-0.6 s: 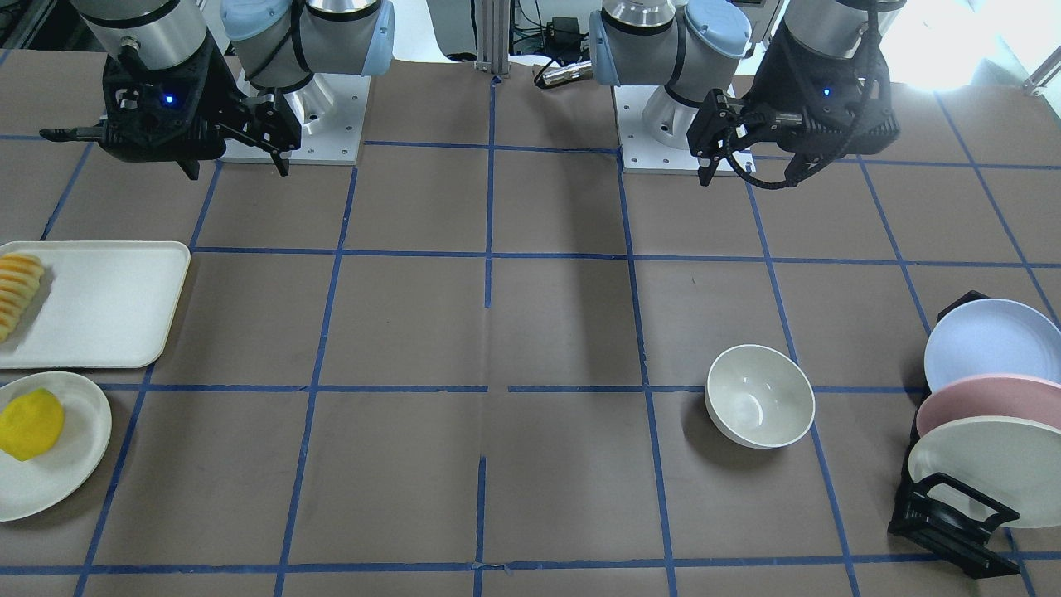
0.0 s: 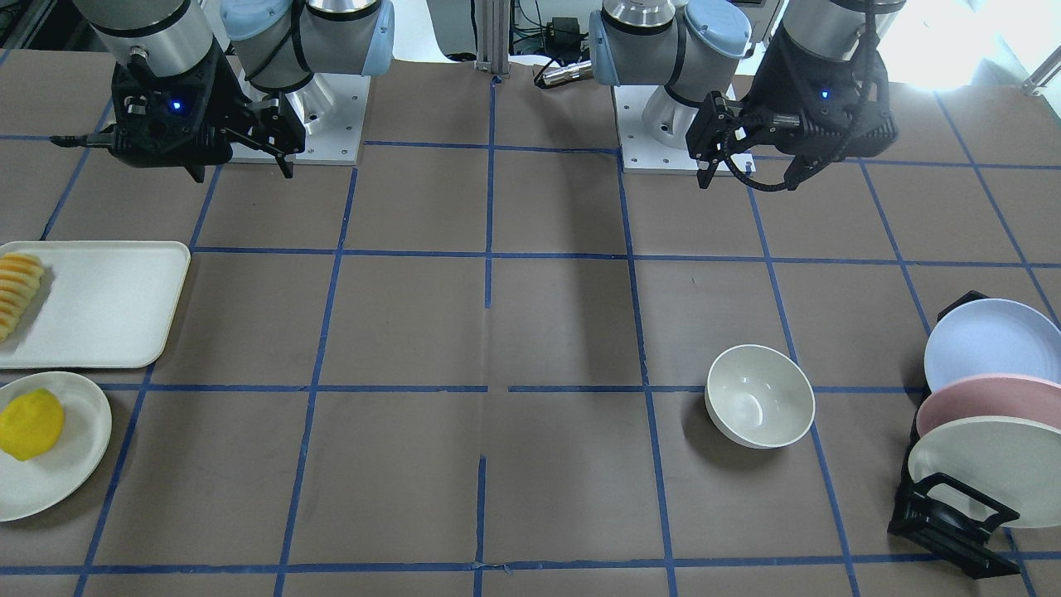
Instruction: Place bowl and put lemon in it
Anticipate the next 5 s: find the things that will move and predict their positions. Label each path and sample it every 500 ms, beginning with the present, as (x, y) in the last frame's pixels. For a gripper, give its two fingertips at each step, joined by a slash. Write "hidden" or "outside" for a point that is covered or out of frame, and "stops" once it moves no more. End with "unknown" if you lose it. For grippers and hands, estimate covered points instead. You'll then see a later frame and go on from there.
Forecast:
white bowl: (759, 396) (759, 396) (759, 396) (759, 396) (759, 396) (745, 394) (727, 392) (644, 386) (521, 378) (499, 377) (491, 382)
yellow lemon: (30, 423) (30, 423) (30, 423) (30, 423) (30, 423) (30, 423) (30, 423) (30, 423) (30, 423) (36, 407) (63, 389)
robot's left gripper: (783, 188)/(703, 187) (802, 242)/(726, 240) (851, 333)/(786, 329) (834, 381)/(775, 378) (813, 398)/(770, 396) (794, 401)/(794, 401) (773, 398)/(773, 398) (670, 395)/(670, 395) (571, 380)/(571, 380) (544, 375)/(544, 375) (542, 382)/(536, 383)
robot's right gripper: (288, 172)/(207, 175) (286, 174)/(205, 177) (207, 198)/(125, 193) (85, 247)/(6, 241) (22, 308)/outside (21, 360)/outside (40, 386)/outside (60, 411)/outside (62, 417)/(5, 424) (61, 397)/(16, 402) (125, 367)/(77, 368)

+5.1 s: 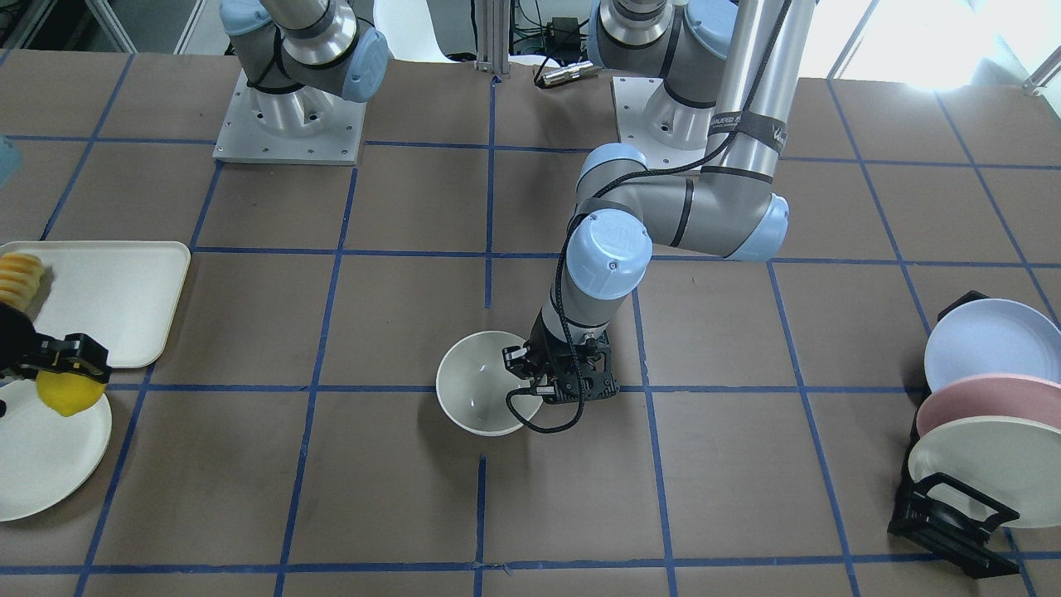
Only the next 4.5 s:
yellow lemon: (70, 385) (185, 362) (303, 343) (465, 362) (486, 373) (495, 380) stops
robot's left gripper: (552, 380)/(534, 382) (673, 347)/(607, 346) (782, 260)/(706, 257) (792, 230)/(714, 227) (793, 227)/(714, 224) (794, 227)/(715, 225) (802, 223)/(722, 222) stops
robot's right gripper: (147, 360)/(98, 361) (269, 339)/(220, 336) (406, 330)/(359, 327) (492, 351)/(448, 350) (518, 365)/(477, 366) (517, 369)/(478, 369) (524, 368)/(465, 367) (464, 347)/(397, 343) (344, 258)/(271, 247) (309, 200)/(233, 186)

